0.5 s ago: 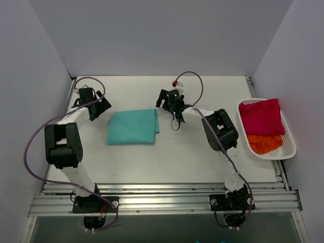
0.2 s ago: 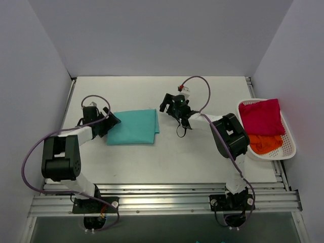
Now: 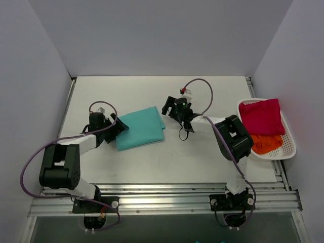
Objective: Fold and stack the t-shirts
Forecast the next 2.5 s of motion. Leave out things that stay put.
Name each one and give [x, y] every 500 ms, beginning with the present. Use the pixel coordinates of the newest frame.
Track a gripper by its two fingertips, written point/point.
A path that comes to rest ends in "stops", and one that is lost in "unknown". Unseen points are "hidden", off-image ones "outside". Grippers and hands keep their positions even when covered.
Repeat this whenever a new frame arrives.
folded teal t-shirt: [140, 129] [141, 121] [128, 104] [102, 92] [89, 92] [89, 92]
robot's left gripper: [118, 136]/[128, 127] [124, 131]/[124, 131] [111, 87]/[111, 87] [79, 97]/[79, 97] [70, 104]/[79, 94] [46, 72]/[62, 60]

